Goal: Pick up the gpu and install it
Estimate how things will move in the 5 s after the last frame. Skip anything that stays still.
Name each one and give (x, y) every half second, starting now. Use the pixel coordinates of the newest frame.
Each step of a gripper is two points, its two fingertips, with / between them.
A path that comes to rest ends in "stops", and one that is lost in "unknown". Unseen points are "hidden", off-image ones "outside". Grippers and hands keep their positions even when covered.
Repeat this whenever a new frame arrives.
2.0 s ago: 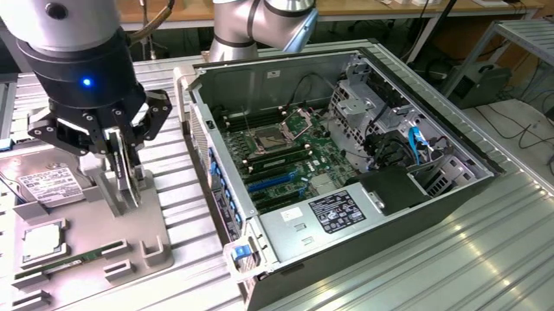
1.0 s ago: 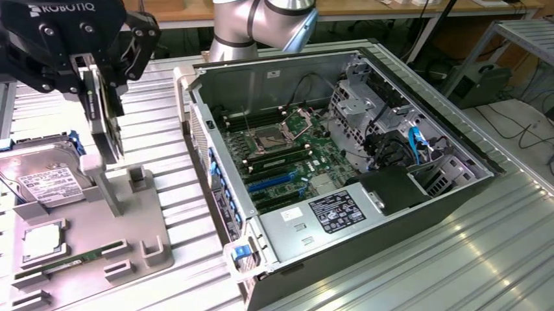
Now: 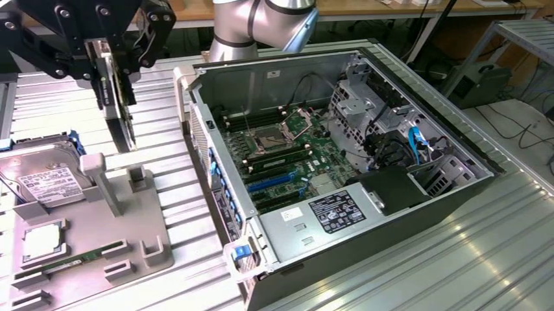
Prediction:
graphics card with fan: (115, 102) (122, 100) (133, 98) (147, 96) (157, 94) (165, 93) (172, 91) (180, 90) (188, 89) (196, 87) (205, 86)
gripper: (128, 101)/(108, 104) (135, 99)/(116, 103) (147, 98)/(128, 101) (158, 96)/(139, 99) (165, 95)/(147, 98) (173, 94)/(155, 97) (179, 93)/(162, 96) (186, 92)/(169, 95) (193, 91)/(176, 94) (200, 90)/(183, 93) (207, 88)/(191, 91)

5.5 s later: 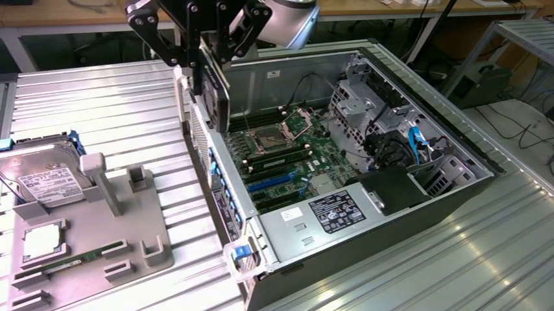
graphics card with fan: (213, 85) (221, 83) (229, 82) (236, 81) (243, 79) (252, 78) (259, 77) (266, 76) (274, 75) (282, 73) (290, 72)
gripper: (215, 87)/(199, 90) (221, 86)/(206, 89) (228, 85)/(213, 88) (235, 84)/(220, 87) (242, 83)/(227, 86) (250, 82)/(235, 85) (256, 81)/(242, 84) (263, 80)/(249, 83) (271, 79)/(257, 81) (279, 78)/(266, 80) (286, 77)/(273, 79)

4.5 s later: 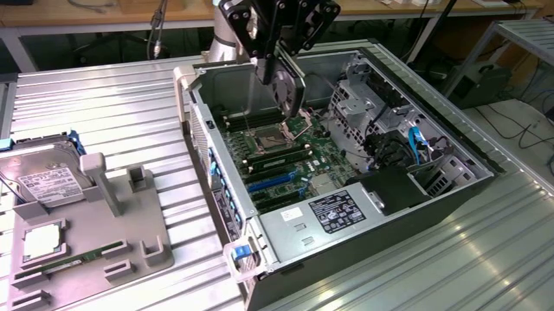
graphics card with fan: (282, 73) (290, 72) (298, 71) (305, 70) (311, 69) (318, 68) (323, 67) (327, 66) stops
gripper: (279, 78)/(266, 80) (286, 77)/(273, 79) (293, 75)/(281, 78) (300, 74)/(288, 77) (307, 73)/(294, 76) (314, 72)/(302, 74) (319, 71)/(308, 74) (324, 71)/(312, 73) stops

